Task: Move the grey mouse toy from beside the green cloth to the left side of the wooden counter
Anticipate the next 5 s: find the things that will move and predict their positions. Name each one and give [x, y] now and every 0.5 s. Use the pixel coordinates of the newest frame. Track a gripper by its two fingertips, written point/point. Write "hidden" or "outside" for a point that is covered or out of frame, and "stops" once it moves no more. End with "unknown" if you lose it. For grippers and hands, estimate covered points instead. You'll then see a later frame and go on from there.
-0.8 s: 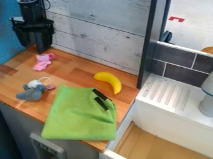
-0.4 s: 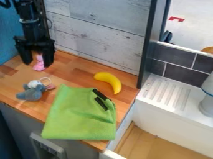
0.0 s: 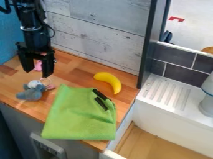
grey plush mouse toy: [34, 91] [34, 91] [34, 91] [36, 92] [33, 82] [16, 73] [7, 77] [0, 81] [2, 82] stops
black robot gripper: [28, 72]/[46, 77] [23, 79]/[41, 86] [26, 88]/[42, 93] [29, 91]/[44, 96] [26, 83]/[42, 89] [9, 74]/[25, 80] [4, 78]/[14, 84] [0, 82]/[5, 87] [0, 82]/[10, 87] [3, 61]/[13, 67] [19, 40]/[37, 46]

